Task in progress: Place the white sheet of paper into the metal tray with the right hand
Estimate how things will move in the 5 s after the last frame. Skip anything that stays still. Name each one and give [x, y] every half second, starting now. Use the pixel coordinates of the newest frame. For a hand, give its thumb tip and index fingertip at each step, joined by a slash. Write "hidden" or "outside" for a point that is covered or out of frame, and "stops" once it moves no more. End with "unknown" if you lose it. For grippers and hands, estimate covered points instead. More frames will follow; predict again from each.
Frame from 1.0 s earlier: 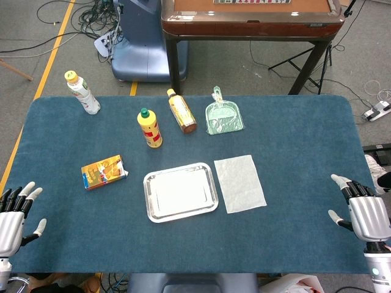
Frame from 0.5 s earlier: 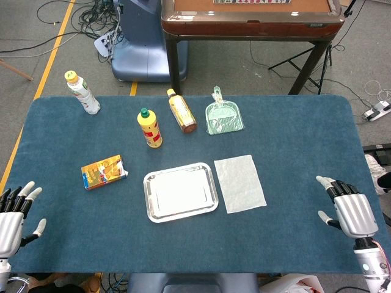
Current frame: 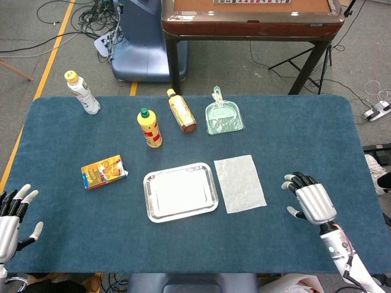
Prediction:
white sheet of paper: [240, 184] [240, 184] [240, 184] [240, 184] [240, 183] [238, 182] [236, 178] [235, 175] [235, 175] [235, 171] [224, 175]
right robot hand: [288, 208]/[283, 187] [268, 209]/[262, 193] [260, 209]/[255, 193] [258, 208]/[252, 193] [259, 208]/[253, 192] [258, 205]/[252, 190] [254, 197]/[250, 187] [252, 192]/[247, 183] [251, 186]/[247, 180] [250, 177]/[246, 173] [233, 172]/[229, 167]

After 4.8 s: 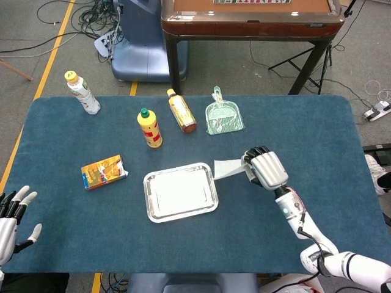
white sheet of paper: [235, 168] [208, 186] [196, 193] [193, 193] [193, 193] [194, 194] [189, 193] [184, 192] [181, 192] stops
left robot hand: [40, 225]/[36, 193] [36, 227]/[31, 195] [35, 229]/[31, 197] [37, 230]/[33, 198] [38, 230]/[34, 198] [39, 230]/[35, 198] [38, 230]/[33, 198] [35, 231]/[31, 199] [32, 232]/[27, 200] stops
right robot hand: [246, 168]/[243, 164] [213, 178]/[208, 172] [203, 184]/[199, 179] [211, 187]/[207, 181] [218, 187]/[208, 175] [221, 185]/[205, 164] [216, 179]/[200, 155] [210, 174]/[192, 150] [207, 174]/[188, 151] [207, 173]/[189, 148] [210, 172]/[194, 143]

